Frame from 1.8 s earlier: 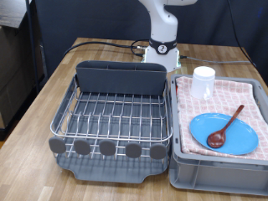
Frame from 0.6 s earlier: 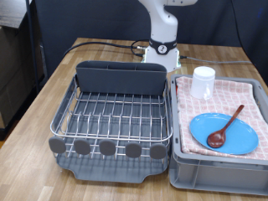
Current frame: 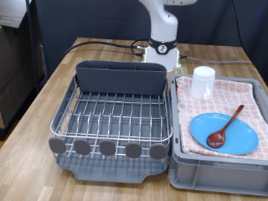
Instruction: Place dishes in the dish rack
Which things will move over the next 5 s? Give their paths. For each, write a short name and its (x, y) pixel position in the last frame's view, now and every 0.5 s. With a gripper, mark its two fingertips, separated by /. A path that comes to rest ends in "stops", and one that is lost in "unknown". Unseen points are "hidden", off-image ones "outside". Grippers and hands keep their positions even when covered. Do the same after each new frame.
brown wooden spoon: (224, 129) (224, 129) (224, 129) (224, 129) (224, 129) (224, 129) (224, 129) (224, 129) (224, 129) (225, 128) (230, 124)
gripper: outside (216, 17)/(251, 22) (225, 29)/(260, 36) (230, 58)/(265, 67) (232, 79)/(264, 89) (224, 91)/(256, 101) (223, 105)/(253, 116) (222, 114)/(251, 125) (219, 118)/(247, 131) (226, 122)/(238, 128) (233, 121)/(236, 122)

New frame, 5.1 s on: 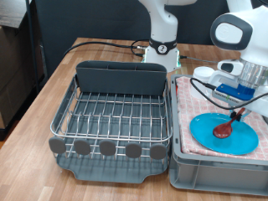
brown wooden spoon: (231, 121) (234, 98) (222, 88) (203, 70) (189, 58) (179, 47) (167, 40) (162, 41) (157, 47) (151, 51) (145, 54)
gripper: (234, 119)/(237, 120) (237, 97)/(240, 98) (228, 88)/(231, 89) (209, 73)/(211, 74) (199, 64)/(200, 65) (187, 50)/(187, 51) (174, 43)/(174, 44) (169, 44)/(170, 45) (164, 51)/(164, 52) (159, 52)/(160, 53) (159, 52)/(159, 53)

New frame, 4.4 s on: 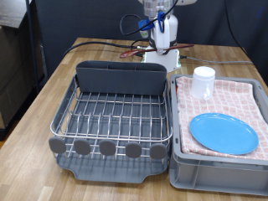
brown wooden spoon: (152, 51) (146, 53) (140, 56) (134, 58) (129, 67) (128, 71) stops
gripper: (159, 52)/(160, 53) (160, 52)/(160, 53) (152, 53)/(152, 54) (144, 55)/(144, 56) (139, 60)/(139, 60) (137, 60)/(135, 67) (140, 57)/(135, 67) (145, 47)/(140, 56) (148, 40)/(145, 49) (151, 44)/(160, 56) (159, 50)/(177, 61)

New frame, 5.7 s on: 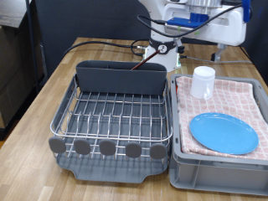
gripper: (182, 54)/(211, 61) (204, 59)/(235, 68) (202, 77)/(230, 83) (196, 82)/(223, 88) (197, 88)/(224, 95) (204, 99)/(229, 106) (202, 106)/(227, 113) (199, 108)/(223, 116) (199, 109)/(223, 116) (200, 111)/(224, 117) (201, 114)/(225, 119)

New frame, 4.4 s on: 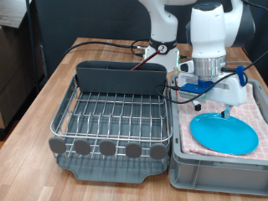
blue plate: (224, 134) (225, 134) (225, 134) (227, 135) (233, 137) (231, 136) (228, 133) (222, 127) (215, 113) (215, 93) (220, 83)
gripper: (200, 111)/(224, 117) (201, 114)/(225, 119) (200, 117)/(224, 122) (201, 118)/(217, 122) (207, 120)/(208, 121) (206, 120)/(207, 120) (204, 113)/(205, 114) (201, 103)/(202, 103) (198, 86)/(199, 86) (199, 64)/(199, 65) (207, 56)/(208, 57)

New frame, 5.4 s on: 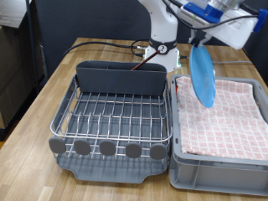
blue plate: (202, 75) (166, 54) (145, 45) (117, 42) (96, 46) (88, 54) (83, 65) (85, 78) (88, 87) (91, 91) (94, 95)
gripper: (191, 43)/(192, 44) (159, 17)/(159, 18) (141, 12)/(142, 12) (112, 7)/(113, 8) (74, 10)/(75, 11) (70, 17)/(71, 18) (72, 36)/(73, 37) (74, 49)/(75, 50) (77, 59)/(77, 60) (80, 64)/(80, 65) (84, 68)/(84, 69)

